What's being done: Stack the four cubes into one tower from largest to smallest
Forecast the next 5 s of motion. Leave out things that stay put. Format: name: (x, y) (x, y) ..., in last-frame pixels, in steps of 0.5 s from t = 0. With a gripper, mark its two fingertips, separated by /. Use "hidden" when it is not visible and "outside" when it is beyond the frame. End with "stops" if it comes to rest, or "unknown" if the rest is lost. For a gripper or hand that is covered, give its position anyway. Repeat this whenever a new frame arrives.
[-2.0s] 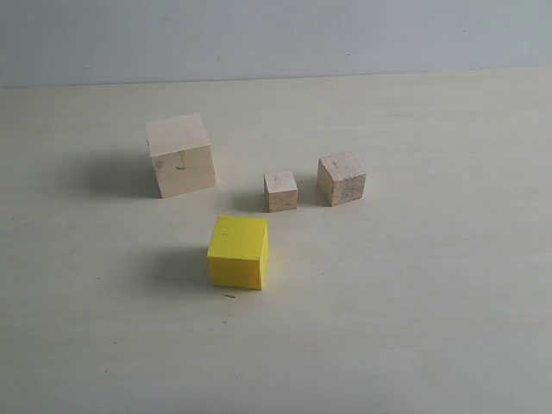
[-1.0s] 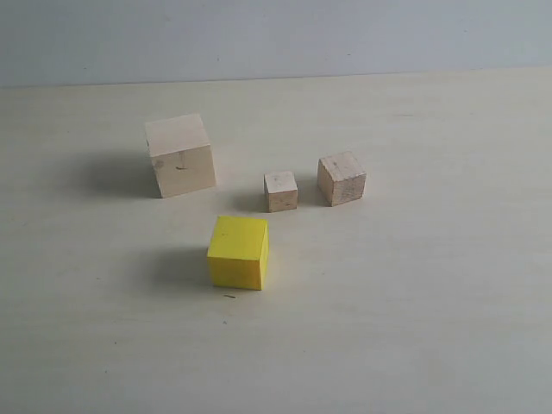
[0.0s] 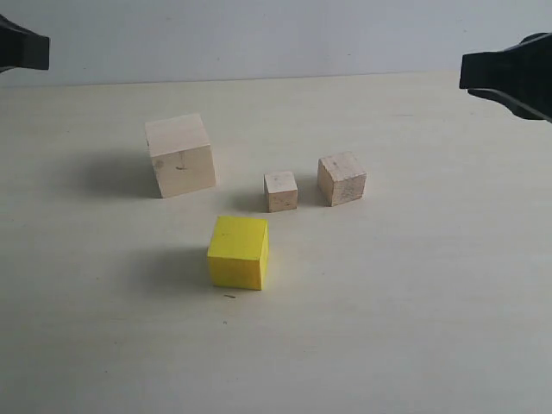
large wooden cube: (180, 155) (180, 155) (182, 156) (184, 157) (186, 158) (219, 168) (227, 171) (227, 171) (227, 170) (231, 166) (238, 162)
robot's left gripper: (44, 58)/(45, 58) (110, 109)/(111, 109) (153, 49)/(180, 54) (123, 89)/(149, 89) (129, 128)/(154, 127) (178, 142)/(201, 143) (136, 121)/(147, 122) (197, 183)/(208, 185) (215, 207)/(225, 208) (215, 200)/(224, 202) (199, 185)/(209, 187)
robot's right gripper: (471, 81)/(471, 81) (465, 80)/(465, 80) (463, 93)/(463, 93) (462, 121)/(462, 121) (462, 122)/(462, 122) (462, 126)/(462, 126) (462, 134)/(463, 134) stops

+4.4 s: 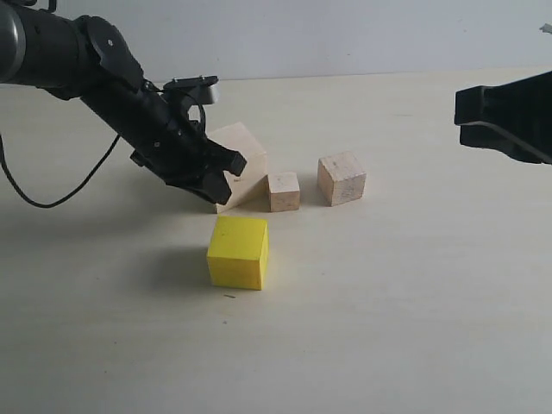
large wooden cube: (229, 167) (236, 163) (240, 159) stops
robot's left gripper: (216, 200)/(226, 202) (197, 193)/(207, 195) (192, 167)/(203, 168) (190, 147)/(200, 149) (195, 147)/(205, 148) (197, 142)/(207, 143) (168, 118)/(179, 118) (214, 192)/(227, 194) (188, 225)/(247, 230) (196, 246)/(261, 246) (212, 248)/(273, 250)
robot's right gripper: (462, 133)/(463, 133) (462, 133)/(463, 133) (463, 137)/(463, 137) (463, 139)/(463, 139) (463, 140)/(463, 140) (463, 141)/(463, 141) (463, 141)/(463, 141) (469, 143)/(469, 143) (513, 133)/(513, 133) (530, 125)/(531, 125) (531, 127)/(531, 127)

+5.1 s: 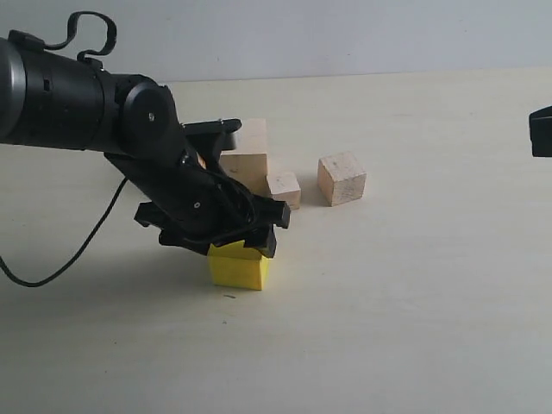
yellow cube: (238, 252) (232, 244) (215, 113) (221, 87) (232, 107) (235, 116) stops
robot's left gripper: (211, 253)/(272, 256) (207, 238)/(262, 244) (195, 74)/(258, 68) (200, 77)/(256, 71) (207, 98)/(259, 90) (208, 112)/(259, 105) (208, 112)/(259, 105) (203, 119)/(269, 110) (208, 127)/(274, 115) (209, 128)/(275, 116) (179, 86)/(250, 77)

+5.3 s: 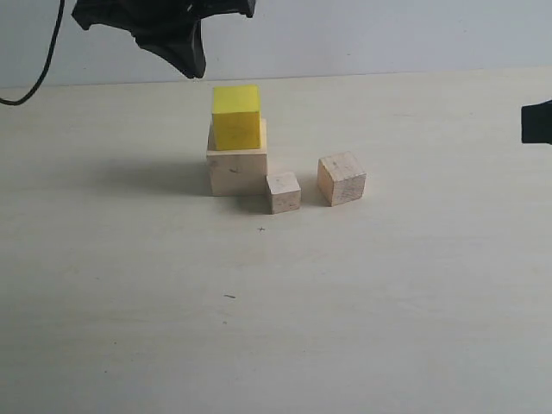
medium wooden cube: (342, 179) (342, 179) (342, 179) (342, 179) (342, 179) (345, 167) (341, 113) (286, 60) (247, 52) (239, 70) (240, 78)
robot's left gripper: (196, 74)/(201, 74) (130, 14)/(139, 15) (57, 117)/(67, 120) (52, 138)/(63, 141) (52, 138)/(63, 141) (52, 138)/(63, 141) (45, 125)/(55, 129) (19, 130)/(29, 134) (16, 144)/(26, 148) (25, 152)/(36, 155) (26, 152)/(36, 155)
robot's right gripper: (523, 125)/(523, 125) (441, 115)/(446, 115) (336, 121)/(388, 115) (306, 155)/(352, 143) (314, 163)/(358, 148) (322, 176)/(355, 166) (331, 103)/(372, 94) (257, 16)/(308, 15) (218, 45)/(268, 50) (215, 47)/(262, 50) (217, 59)/(262, 61)

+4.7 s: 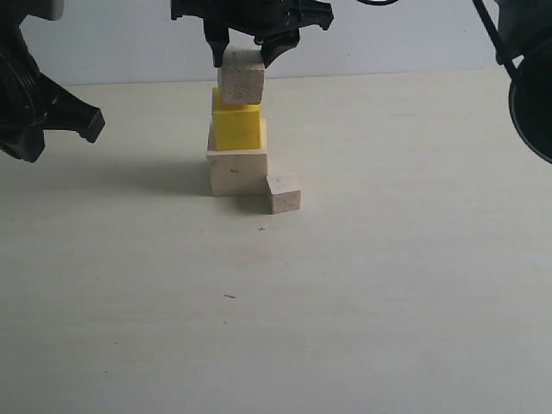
medium wooden cube: (241, 76) (239, 79) (238, 79) (234, 80) (236, 82) (237, 83) (236, 83) (235, 83) stops
robot's right gripper: (218, 59)/(263, 62) (216, 63)/(260, 65) (214, 64)/(258, 67) (213, 65)/(257, 67) (208, 70)/(255, 74) (212, 68)/(259, 73) (203, 71)/(259, 79) (200, 72)/(256, 81) (196, 71)/(253, 82) (202, 71)/(259, 77) (203, 73)/(259, 75)

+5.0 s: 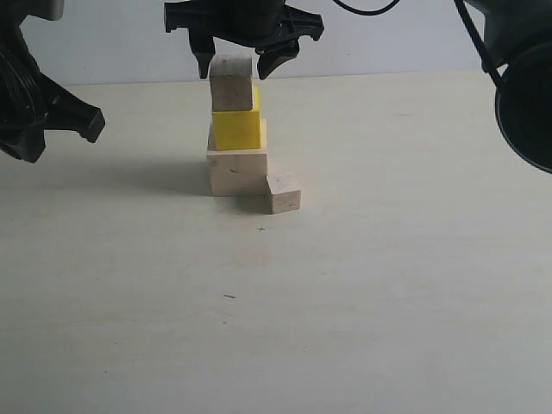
robot's left gripper: (26, 152)/(36, 155) (26, 152)/(36, 155) (26, 152)/(36, 155) (26, 152)/(36, 155) (26, 152)/(36, 155) (26, 152)/(36, 155) (30, 147)/(40, 150) (32, 145)/(42, 148) (36, 142)/(46, 145) (40, 142)/(50, 145) (42, 140)/(52, 143)
robot's right gripper: (203, 73)/(259, 75) (205, 74)/(261, 73) (205, 76)/(260, 72) (207, 76)/(262, 70) (202, 77)/(257, 72) (199, 34)/(258, 30) (302, 5)/(303, 5) (334, 131)/(334, 131) (321, 213)/(327, 213) (276, 188)/(316, 183) (259, 183)/(302, 177)

